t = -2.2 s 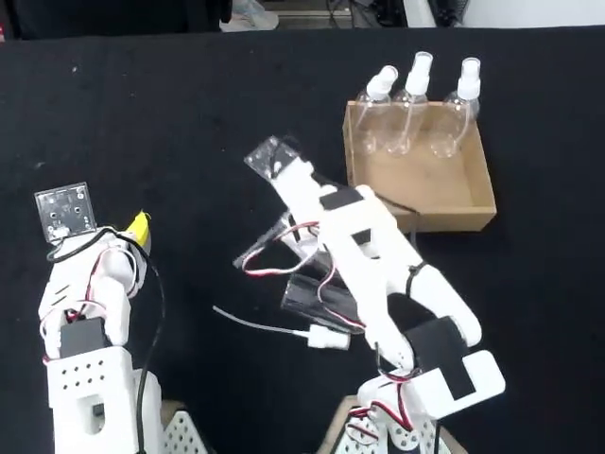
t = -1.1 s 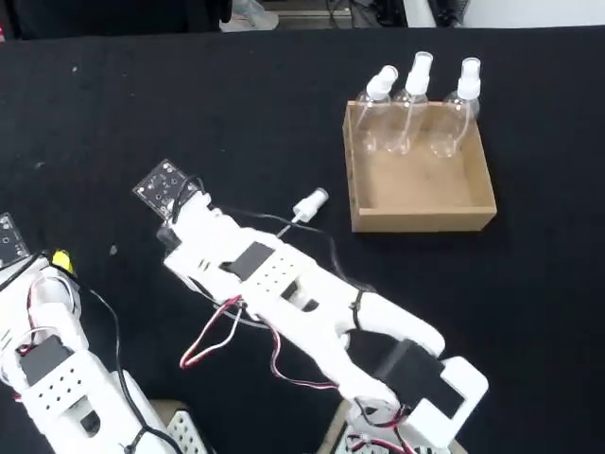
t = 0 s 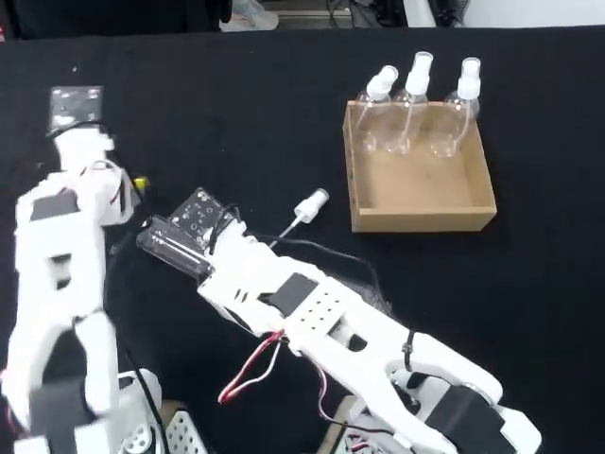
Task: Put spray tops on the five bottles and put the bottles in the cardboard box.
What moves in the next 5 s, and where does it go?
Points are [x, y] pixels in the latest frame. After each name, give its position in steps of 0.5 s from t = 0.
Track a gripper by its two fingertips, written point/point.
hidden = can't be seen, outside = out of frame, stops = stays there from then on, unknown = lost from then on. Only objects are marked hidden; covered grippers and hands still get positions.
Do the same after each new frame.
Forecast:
clear plastic bottle: [185, 254] [185, 254] [187, 263] [187, 266] [187, 269] [188, 276] [187, 281] stops
left gripper: [145, 181]/[134, 181] [164, 200]/[154, 201] [168, 225]/[159, 225] [159, 236]/[149, 236] [149, 247]/[140, 248] [151, 265]/[141, 266] [155, 273]/[145, 274] [156, 284]/[146, 285] [176, 296]/[166, 296] [100, 287]/[92, 288] [72, 307]/[64, 310]
right gripper: [199, 284]/[217, 244] [198, 284]/[216, 245] [199, 286]/[217, 245] [202, 286]/[218, 245] [205, 286]/[219, 244] [208, 284]/[220, 247] [213, 282]/[227, 255] [212, 279]/[225, 259] [203, 277]/[218, 256] [171, 292]/[207, 261] [167, 289]/[201, 268]

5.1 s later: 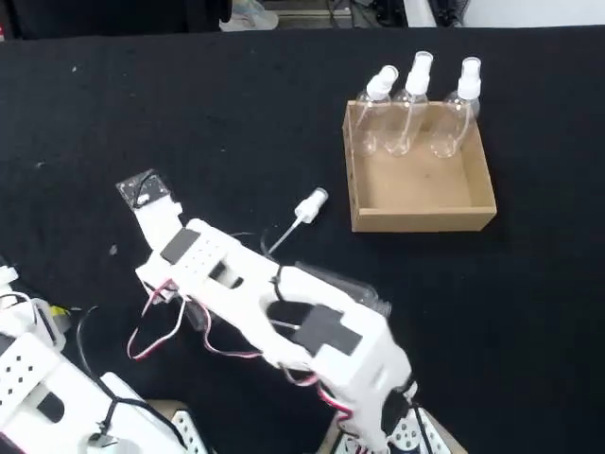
clear plastic bottle: [187, 285] [196, 269] [294, 219] [478, 278] [560, 290] [579, 284] [585, 273] [588, 257] [588, 260] [589, 266] [588, 273]
left gripper: [66, 311]/[59, 314] [66, 310]/[59, 313] [119, 293]/[110, 294] [181, 283]/[170, 282] [202, 288]/[191, 287] [203, 288]/[192, 287] [204, 287]/[193, 286] [205, 287]/[195, 286] [242, 265]/[227, 258] [289, 238]/[267, 223] [327, 216]/[299, 196]
right gripper: [166, 288]/[199, 270] [173, 270]/[202, 248] [275, 222]/[308, 205] [459, 280]/[495, 266] [541, 293]/[576, 278] [562, 286]/[596, 273] [569, 272]/[602, 268] [572, 251]/[603, 263] [572, 252]/[603, 266] [572, 259]/[603, 271] [570, 266]/[603, 276]

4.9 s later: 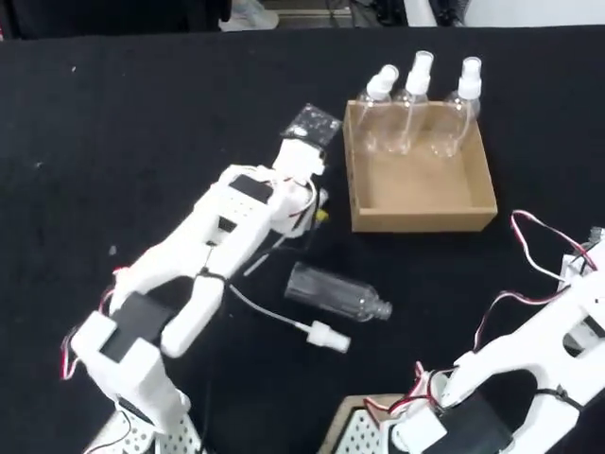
clear plastic bottle: [589, 271] [584, 277] [575, 284] [569, 288] [565, 287] [555, 282] [553, 284] [552, 285] [552, 285] [552, 285] [558, 276]
white spray top with tube: [292, 226] [294, 226] [294, 222] [246, 220] [118, 250] [47, 320] [50, 316] [53, 314] [63, 322] [68, 321] [67, 315]
left gripper: [326, 217]/[299, 196] [330, 214]/[302, 197] [331, 212]/[311, 197] [285, 206]/[267, 192] [163, 224]/[142, 214] [91, 307]/[69, 295] [93, 302]/[71, 290] [95, 300]/[75, 288] [102, 315]/[73, 295] [105, 318]/[70, 297] [94, 314]/[72, 297]
right gripper: [571, 265]/[603, 275] [566, 270]/[601, 279] [557, 279]/[593, 285] [551, 283]/[587, 288] [547, 283]/[583, 287] [537, 279]/[573, 281] [535, 281]/[571, 282] [534, 282]/[570, 283] [534, 282]/[570, 283] [534, 282]/[570, 283] [541, 271]/[576, 275]

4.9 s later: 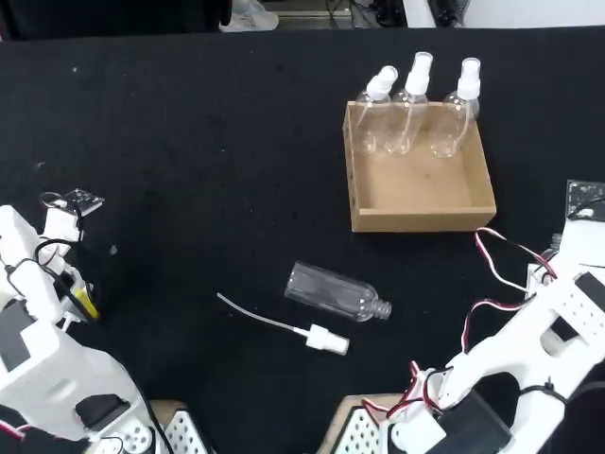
clear plastic bottle: [557, 277] [564, 270] [572, 251] [571, 249] [571, 249] [571, 249] [568, 250] [569, 249] [569, 246] [564, 237] [568, 238]
white spray top with tube: [71, 318] [51, 305] [83, 305] [57, 325] [59, 336] [58, 334] [58, 334] [49, 319] [58, 298] [147, 257] [251, 225]
left gripper: [96, 316]/[75, 299] [82, 308]/[61, 290] [118, 289]/[98, 282] [89, 316]/[68, 305] [79, 347]/[53, 315] [83, 344]/[56, 317] [86, 343]/[60, 321] [73, 334]/[53, 310] [81, 311]/[64, 289] [177, 241]/[154, 233] [277, 207]/[250, 198]
right gripper: [539, 273]/[575, 276] [547, 262]/[582, 271] [557, 240]/[589, 257] [556, 239]/[588, 256] [556, 238]/[588, 255] [556, 238]/[588, 255] [553, 238]/[585, 256] [554, 238]/[586, 256] [555, 233]/[587, 252] [554, 217]/[586, 238] [557, 217]/[588, 242]

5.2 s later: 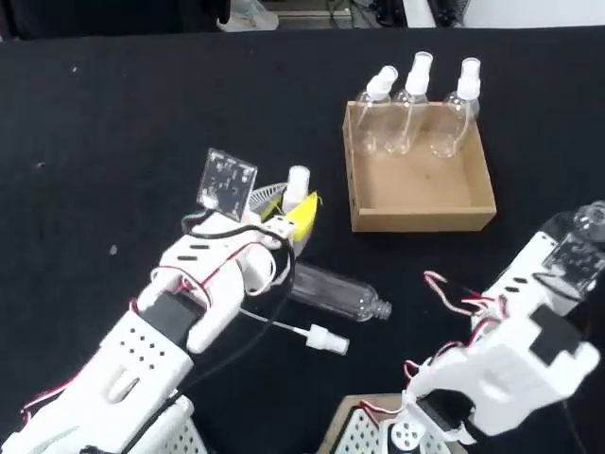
clear plastic bottle: [569, 238] [569, 238] [567, 240] [564, 243] [567, 245] [571, 247] [575, 249] [573, 246] [567, 242] [553, 233] [512, 219]
white spray top with tube: [292, 212] [288, 233] [284, 238] [281, 238] [278, 238] [277, 237] [275, 236] [275, 236] [275, 236] [275, 236] [274, 227]
left gripper: [317, 193]/[288, 184] [311, 216]/[284, 207] [307, 221]/[280, 212] [303, 221]/[276, 213] [301, 220]/[274, 212] [299, 218]/[272, 211] [297, 217]/[270, 210] [297, 217]/[270, 210] [297, 217]/[270, 210] [297, 217]/[270, 210] [295, 207]/[268, 201]
right gripper: [559, 217]/[589, 243] [558, 217]/[588, 244] [552, 223]/[583, 250] [544, 231]/[577, 258] [547, 230]/[580, 258] [554, 227]/[585, 255] [560, 224]/[591, 252] [557, 219]/[588, 248] [555, 214]/[586, 242] [542, 205]/[576, 229] [496, 191]/[538, 204]

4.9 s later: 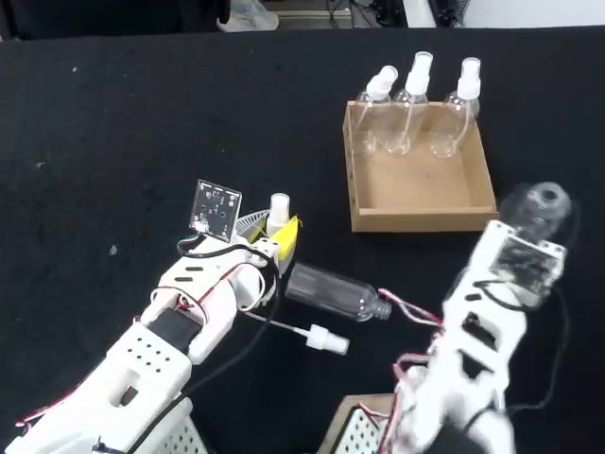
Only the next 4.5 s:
clear plastic bottle: [531, 221] [435, 212] [354, 245] [328, 260] [330, 269] [330, 269] [338, 257] [344, 248] stops
white spray top with tube: [275, 236] [268, 191] [268, 111] [259, 123] [317, 155] [335, 165] [335, 165] [339, 166] [350, 195] [344, 219]
clear plastic bottle: [336, 293] [336, 293] [336, 293] [329, 312] [324, 326] [327, 323] stops
white spray top with tube: [297, 330] [297, 330] [297, 330] [294, 334] [289, 353] stops
left gripper: [297, 217]/[270, 210] [286, 168]/[257, 164] [285, 80]/[247, 79] [280, 92]/[237, 90] [339, 129]/[299, 115] [359, 141]/[321, 129] [359, 141]/[321, 129] [363, 145]/[328, 132] [374, 172]/[338, 155] [337, 159]/[293, 146]
right gripper: [517, 192]/[558, 209] [410, 189]/[460, 186] [327, 234]/[375, 219] [300, 252]/[346, 236] [302, 260]/[349, 244] [302, 260]/[349, 244] [312, 247]/[359, 232] [320, 236]/[368, 222] stops

